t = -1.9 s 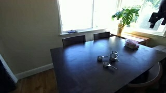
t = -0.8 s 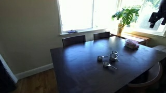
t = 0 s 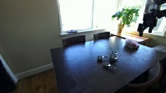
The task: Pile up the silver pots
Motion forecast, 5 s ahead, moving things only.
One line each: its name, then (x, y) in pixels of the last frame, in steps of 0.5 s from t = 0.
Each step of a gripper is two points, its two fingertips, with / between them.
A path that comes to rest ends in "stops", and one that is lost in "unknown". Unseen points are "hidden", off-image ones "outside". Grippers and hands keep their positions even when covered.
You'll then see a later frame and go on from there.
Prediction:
gripper: (149, 33)/(141, 36) (141, 38)/(134, 41) (141, 39)/(134, 43) (135, 47)/(131, 52) (132, 51)/(128, 56) (129, 52)/(126, 57) (120, 57)/(117, 62) (118, 59)/(115, 64) (115, 62)/(112, 67) (112, 64)/(109, 69) (110, 66)/(109, 68)

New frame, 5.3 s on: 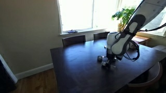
small silver measuring cup: (107, 64) (106, 63) (104, 57) (102, 54) (102, 56) (102, 56) (101, 55) (100, 55) stops
gripper: (109, 67)/(109, 68) (108, 66)/(108, 66) (105, 57)/(105, 57) (105, 52)/(105, 52) (104, 53)/(104, 54) (104, 56)/(103, 57) (103, 54)/(102, 56) (105, 53)/(102, 58) (108, 52)/(104, 58) (110, 52)/(107, 57) (108, 54)/(106, 58)

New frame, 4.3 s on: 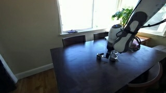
small silver measuring cup: (100, 55) (100, 54) (100, 54) (99, 54) (99, 54) (99, 54) (98, 54) (96, 54) (95, 53) (97, 53) (99, 55)
medium silver measuring cup: (101, 57) (101, 57) (100, 56) (100, 56) (100, 56) (100, 56) (99, 55) (97, 55) (95, 56) (97, 56) (98, 57)
gripper: (110, 53)/(107, 58) (109, 53)/(106, 57) (107, 55)/(105, 59) (105, 55)/(103, 60) (104, 55)/(103, 59) (103, 52)/(102, 57) (101, 54)/(100, 57) (100, 55)/(100, 56) (100, 54)/(100, 55) (101, 51)/(101, 52) (104, 49)/(104, 50)

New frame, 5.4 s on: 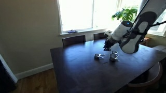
gripper: (104, 48)/(104, 50) (107, 50)/(108, 55) (107, 50)/(108, 57) (107, 51)/(108, 58) (109, 51)/(108, 57) (108, 50)/(107, 57) (110, 50)/(107, 55) (114, 48)/(109, 51) (116, 48)/(109, 49) (115, 50)/(108, 50) (114, 51)/(107, 50)

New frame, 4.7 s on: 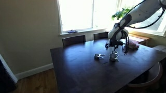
gripper: (114, 50)/(107, 50) (114, 51)/(108, 51) (114, 53)/(108, 53) (112, 53)/(109, 53) (111, 53)/(111, 53) (111, 53)/(110, 53) (110, 51)/(110, 51) (111, 53)/(111, 53) (111, 52)/(111, 52) (112, 50)/(111, 51) (114, 50)/(111, 51)

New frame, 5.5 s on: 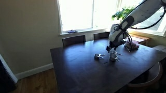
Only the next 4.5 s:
gripper: (115, 50)/(109, 53) (113, 52)/(108, 54) (111, 53)/(108, 55) (110, 54)/(110, 54) (111, 54)/(110, 54) (110, 52)/(110, 53) (111, 52)/(111, 52) (114, 48)/(112, 49) (119, 47)/(114, 49) (119, 48)/(114, 51)

